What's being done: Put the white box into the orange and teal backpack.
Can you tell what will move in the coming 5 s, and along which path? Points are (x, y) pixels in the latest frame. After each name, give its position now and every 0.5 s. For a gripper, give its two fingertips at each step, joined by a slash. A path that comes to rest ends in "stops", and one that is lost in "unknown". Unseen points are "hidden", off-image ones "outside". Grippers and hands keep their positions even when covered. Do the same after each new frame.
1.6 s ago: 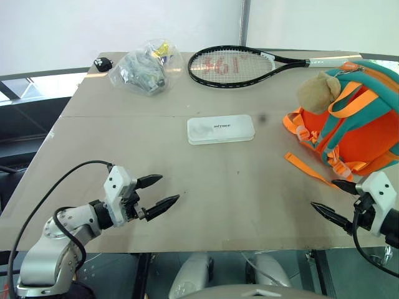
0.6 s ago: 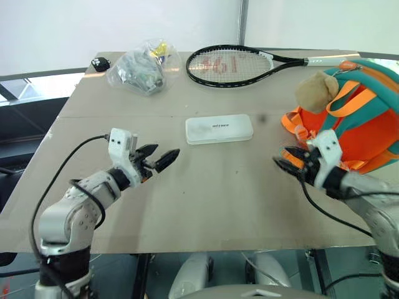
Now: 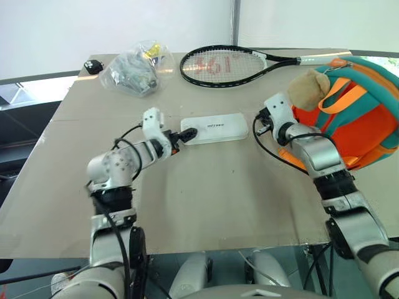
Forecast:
white box: (214, 129) (215, 136) (216, 144) (217, 148) (219, 146) (208, 159) (204, 166) (203, 161) (203, 148) (209, 142) (212, 143)
tan plush keychain: (309, 90) (309, 90) (309, 90) (309, 90) (309, 90) (309, 90) (309, 90) (312, 90) (317, 92) (316, 88) (318, 80)
left gripper: (191, 135)/(197, 130) (194, 147)/(199, 143) (197, 159)/(202, 155) (200, 168)/(205, 163) (204, 166)/(208, 162) (192, 180)/(196, 176) (193, 181)/(199, 179) (196, 173)/(203, 172) (197, 162)/(204, 161) (201, 157)/(209, 157) (203, 157)/(211, 159)
right gripper: (260, 115)/(256, 118) (254, 128)/(250, 131) (248, 141)/(244, 144) (245, 147)/(241, 150) (243, 149)/(240, 152) (253, 131)/(250, 135) (244, 142)/(241, 145) (256, 148)/(248, 156) (285, 151)/(268, 169) (322, 143)/(303, 159) (334, 102)/(323, 111)

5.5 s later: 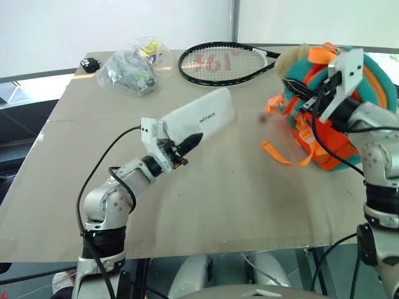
white box: (198, 119) (168, 97) (198, 104) (255, 107) hidden hidden hidden hidden hidden hidden hidden
orange and teal backpack: (337, 107) (276, 108) (283, 109) (287, 113) (297, 121) (282, 114) (284, 113) (280, 110) (268, 98) (272, 96) (277, 96)
tan plush keychain: (293, 64) (239, 108) (264, 114) (259, 119) (259, 120) (269, 121) (267, 115) (255, 114) (210, 116) (211, 142) (211, 129)
left gripper: (192, 133)/(203, 133) (164, 116)/(176, 116) (185, 122)/(194, 129) (251, 117)/(257, 128) (291, 112)/(295, 123) (223, 90)/(229, 103) (269, 108)/(275, 120) (252, 114)/(257, 115) (203, 118)/(207, 115) (206, 143)/(210, 141) (203, 131)/(211, 131)
right gripper: (297, 77)/(283, 80) (272, 121)/(264, 128) (286, 123)/(281, 128) (284, 130)/(279, 136) (279, 133)/(273, 138) (281, 125)/(276, 128) (277, 125)/(272, 128) (279, 117)/(274, 120) (294, 85)/(291, 88) (300, 88)/(296, 92) (301, 95)/(293, 102)

